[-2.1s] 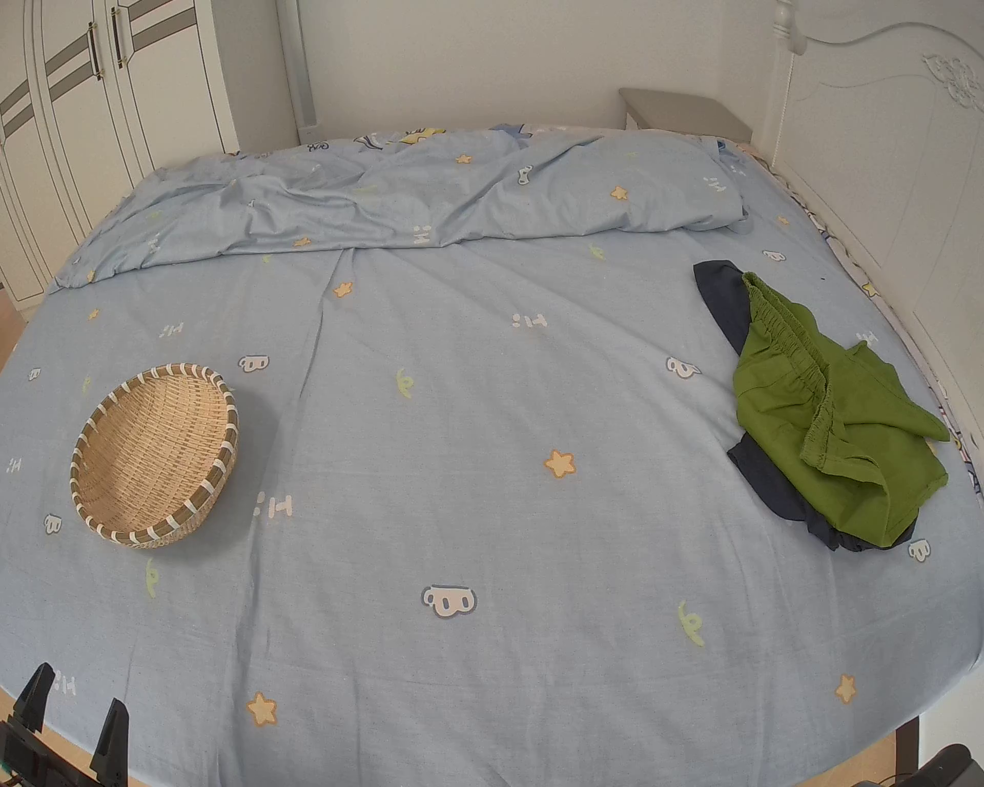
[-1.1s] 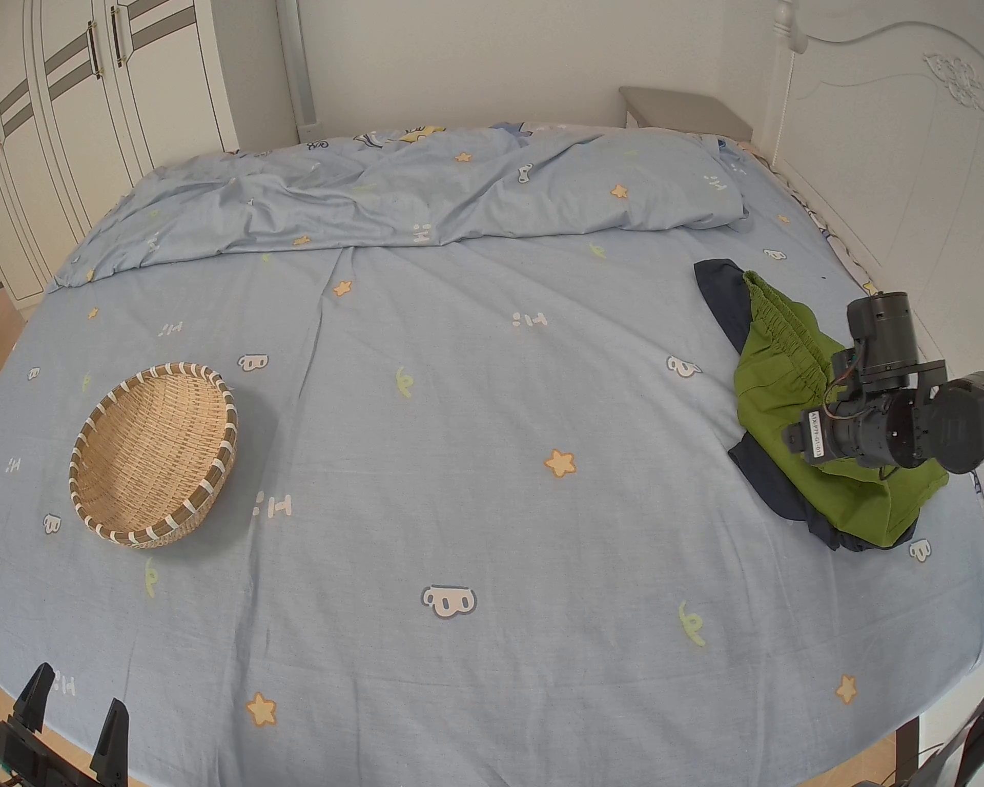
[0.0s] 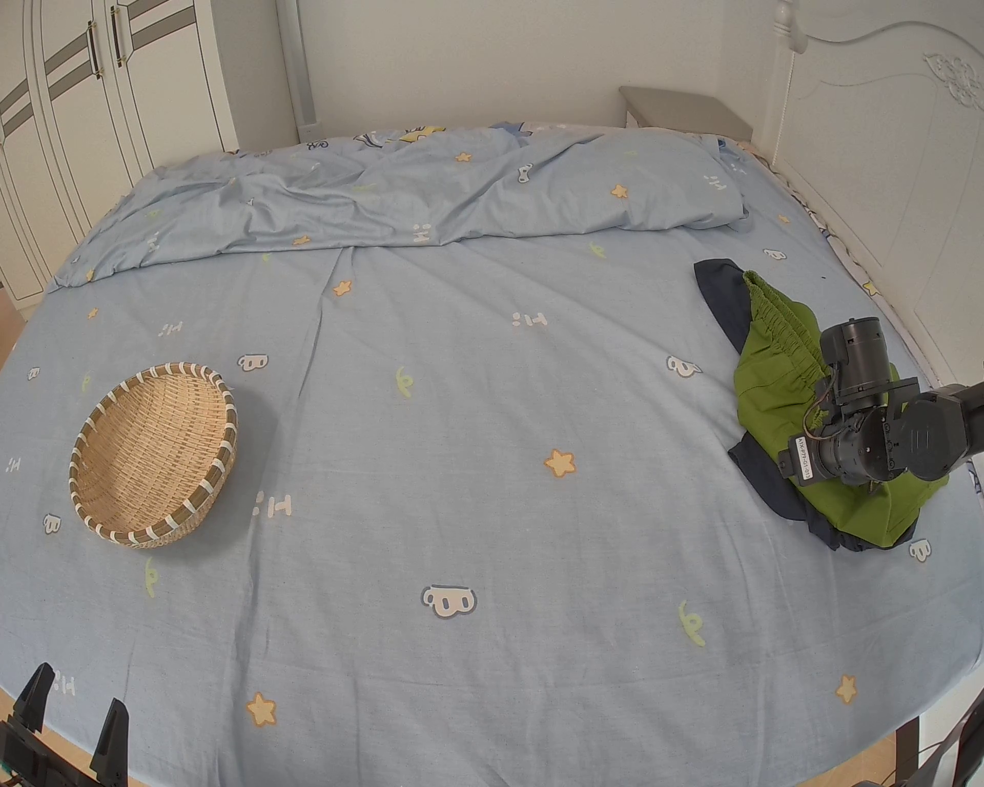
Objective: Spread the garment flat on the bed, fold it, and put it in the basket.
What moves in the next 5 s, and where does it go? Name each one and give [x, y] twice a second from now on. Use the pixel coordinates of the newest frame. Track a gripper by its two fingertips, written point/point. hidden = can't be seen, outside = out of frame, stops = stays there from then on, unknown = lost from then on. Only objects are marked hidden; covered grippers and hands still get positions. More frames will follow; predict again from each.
green drawstring shorts: [835, 412] [835, 412] [835, 412] [810, 404] [735, 433] [649, 515] [614, 547] stops
robot's left gripper: [46, 660]/[114, 698] [46, 660]/[114, 698] [46, 660]/[114, 698] [46, 660]/[114, 698] [46, 660]/[114, 698] [46, 660]/[114, 698] [46, 660]/[114, 698] [46, 660]/[116, 699] [28, 642]/[97, 687] outside [216, 528]/[279, 514]
robot's right gripper: [778, 460]/[844, 434] [807, 454]/[828, 446] [816, 421]/[824, 419] [757, 388]/[766, 387] [574, 359]/[588, 360] [392, 469]/[412, 467] [346, 540]/[477, 517] [562, 489]/[672, 500] [776, 482]/[824, 504] [798, 435]/[841, 462] [792, 443]/[840, 466]

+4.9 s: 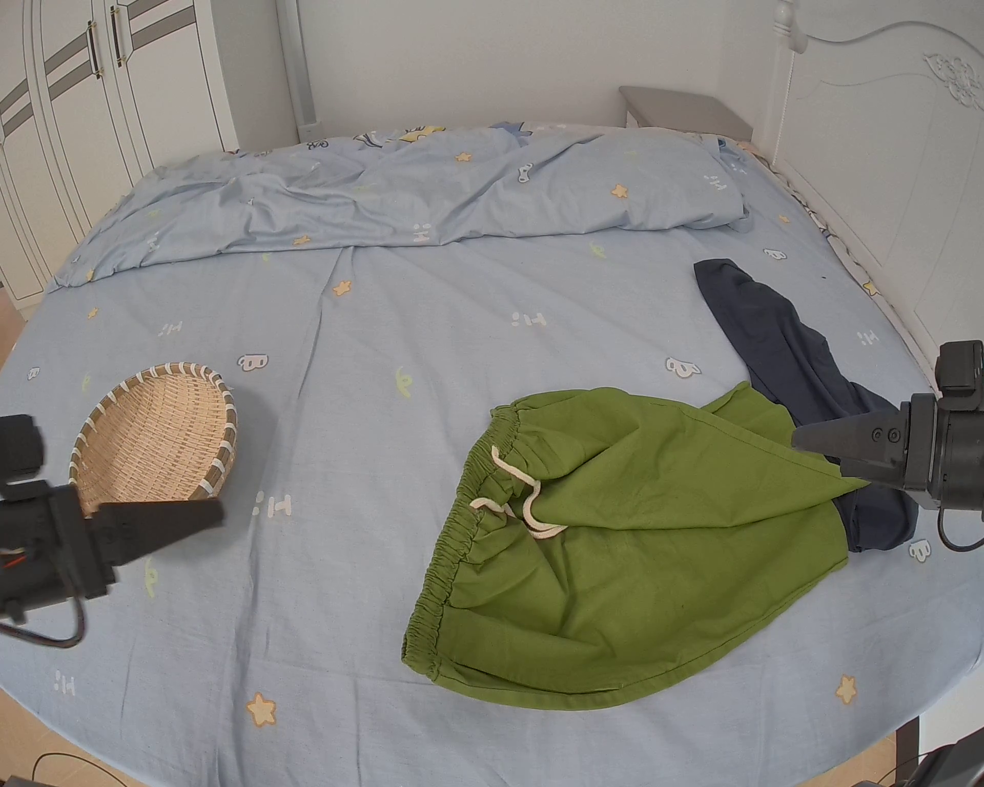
green drawstring shorts: [612, 547] [612, 547] [614, 548] [617, 548] [597, 548] [569, 569] [542, 590] [530, 598] [530, 598] [530, 598] [535, 616]
robot's left gripper: [166, 512]/[217, 498] [358, 592]/[441, 577] [393, 618]/[469, 603] [441, 642]/[450, 640] [337, 617]/[343, 613] [274, 670]/[278, 667] [270, 694]/[274, 692] [269, 690]/[273, 688] [270, 688]/[274, 686] [270, 689]/[274, 688] [259, 706]/[264, 706]
robot's right gripper: [792, 440]/[839, 465] [792, 449]/[843, 469] [787, 454]/[840, 474] [782, 457]/[836, 476] [779, 486]/[829, 503] [780, 617]/[826, 618] [767, 633]/[807, 630] [745, 619]/[782, 620] [737, 618]/[771, 621] [753, 618]/[755, 618] [771, 647]/[773, 648]

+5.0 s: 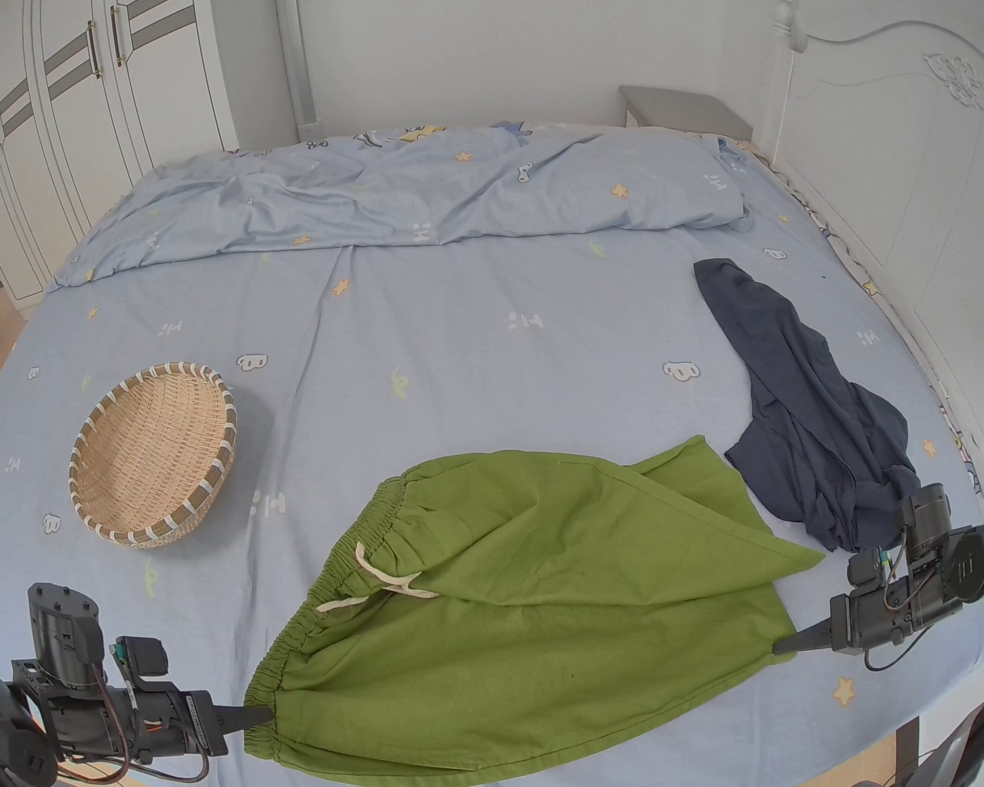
green drawstring shorts: [535, 616] [546, 627] [543, 636] [541, 642] [539, 644] [538, 646] [538, 646] [538, 646] [538, 646] [537, 644] [529, 636]
robot's left gripper: [259, 706]/[264, 706] [269, 703]/[274, 703] [262, 701]/[268, 700] [261, 711]/[266, 710] [253, 720]/[280, 716] [225, 697]/[275, 686] [184, 538]/[228, 499] [297, 480]/[356, 430] [366, 523]/[425, 482] [402, 522]/[416, 512] [362, 488]/[366, 484]
robot's right gripper: [771, 647]/[773, 648] [790, 682]/[792, 682] [780, 709]/[782, 709] [780, 726]/[783, 725] [763, 732]/[793, 728] [771, 718]/[805, 712] [816, 645]/[849, 633] [849, 514]/[879, 502] [832, 512]/[864, 498] [831, 513]/[862, 499] [826, 518]/[858, 502]

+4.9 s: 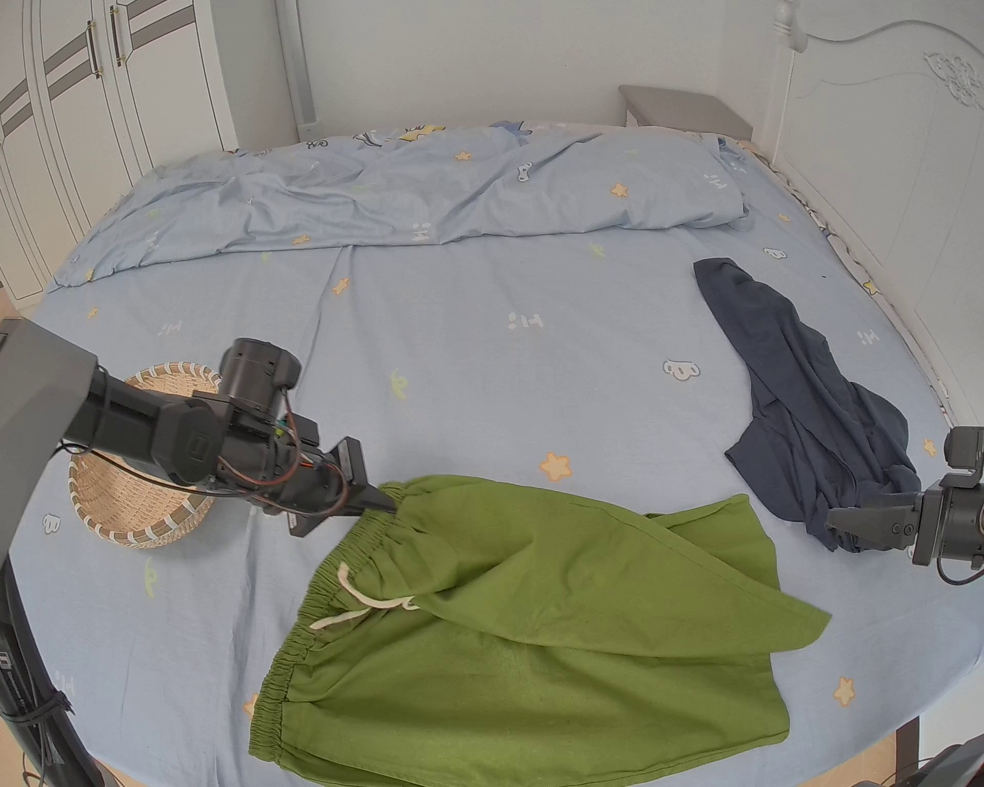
green drawstring shorts: [532, 639] [517, 624] [517, 624] [517, 624] [517, 624] [517, 624] [518, 617] [519, 587] [518, 564] [516, 547] [514, 544]
robot's left gripper: [381, 503]/[386, 499] [340, 471]/[345, 467] [341, 473]/[346, 468] [339, 472]/[343, 467] [339, 471]/[343, 467] [338, 471]/[342, 466] [325, 477]/[329, 473] [292, 428]/[296, 425] [282, 410]/[286, 407] [279, 396]/[282, 393] [276, 393]/[280, 391]
robot's right gripper: [826, 518]/[858, 502] [819, 550]/[852, 536] [778, 570]/[816, 565] [762, 591]/[799, 590] [753, 579]/[789, 577] [771, 577]/[774, 577] [769, 542]/[771, 543] [761, 421]/[763, 423] [735, 351]/[738, 353] [705, 316]/[708, 317] [686, 326]/[688, 328]

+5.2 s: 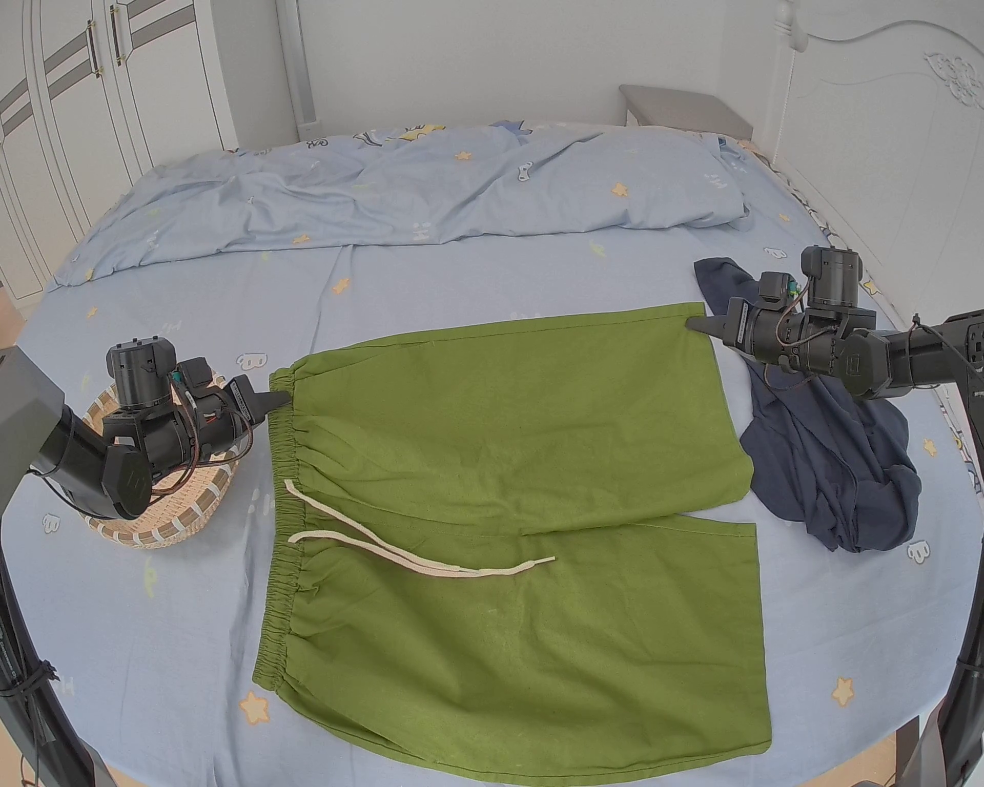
green drawstring shorts: [514, 544] [514, 543] [515, 559] stops
robot's left gripper: [277, 394]/[281, 392] [278, 395]/[282, 392] [264, 398]/[298, 372] [252, 362]/[295, 327] [243, 461]/[282, 416] [251, 673]/[286, 642] [259, 701]/[304, 685] [259, 674]/[302, 658] [271, 674]/[301, 661] [275, 681]/[280, 679] [258, 690]/[263, 688]
robot's right gripper: [685, 326]/[687, 327] [681, 317]/[683, 318] [665, 311]/[693, 323] [669, 303]/[709, 323] [719, 405]/[759, 426] [749, 549]/[786, 551] [759, 546]/[794, 544] [758, 548]/[793, 546] [757, 549]/[792, 547] [757, 562]/[793, 559] [747, 720]/[789, 696]

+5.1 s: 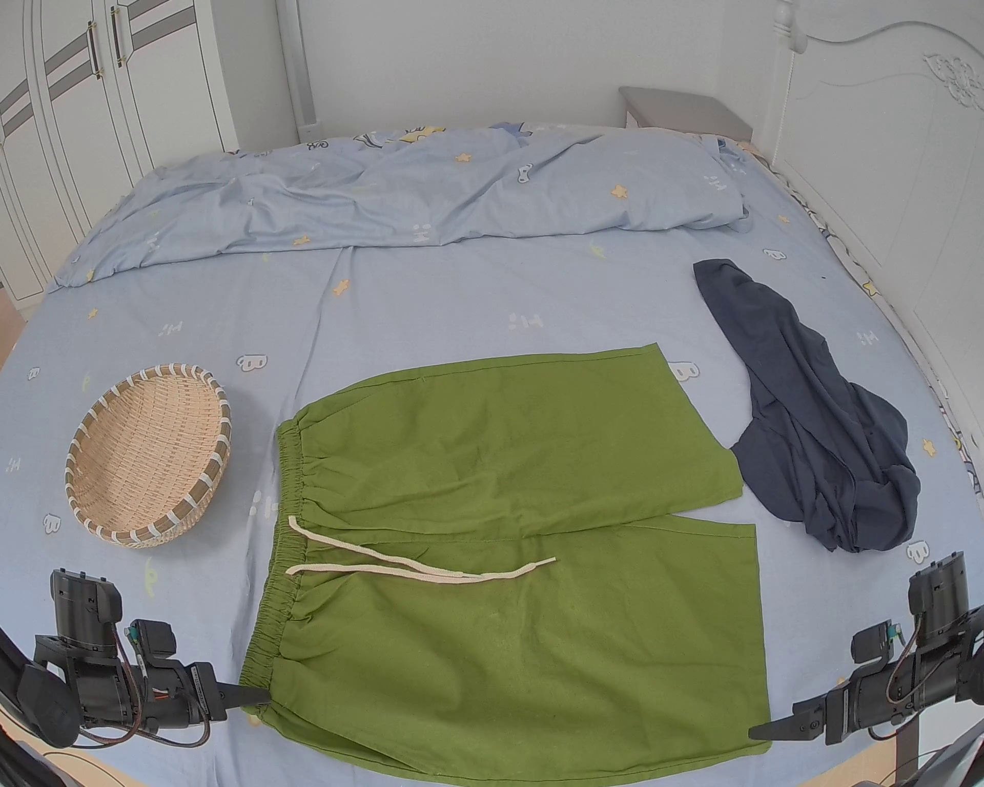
green drawstring shorts: [510, 566] [510, 566] [510, 566] [510, 567] [510, 569] [509, 590] [509, 573] [513, 534] [518, 492] [510, 482] [503, 472]
robot's left gripper: [258, 690]/[263, 689] [261, 696]/[265, 695] [261, 696]/[266, 695] [261, 696]/[266, 695] [260, 700]/[265, 698] [249, 744]/[255, 744] [242, 714]/[247, 711] [240, 586]/[245, 581] [249, 489]/[253, 482] [249, 465]/[254, 458] [242, 451]/[246, 445]
robot's right gripper: [746, 732]/[789, 708] [729, 746]/[768, 724] [712, 763]/[753, 740] [716, 754]/[744, 738] [738, 751]/[741, 750] [759, 779]/[762, 777] [766, 710]/[769, 709] [757, 514]/[760, 514] [725, 407]/[728, 408] [715, 350]/[719, 352] [694, 339]/[697, 341]

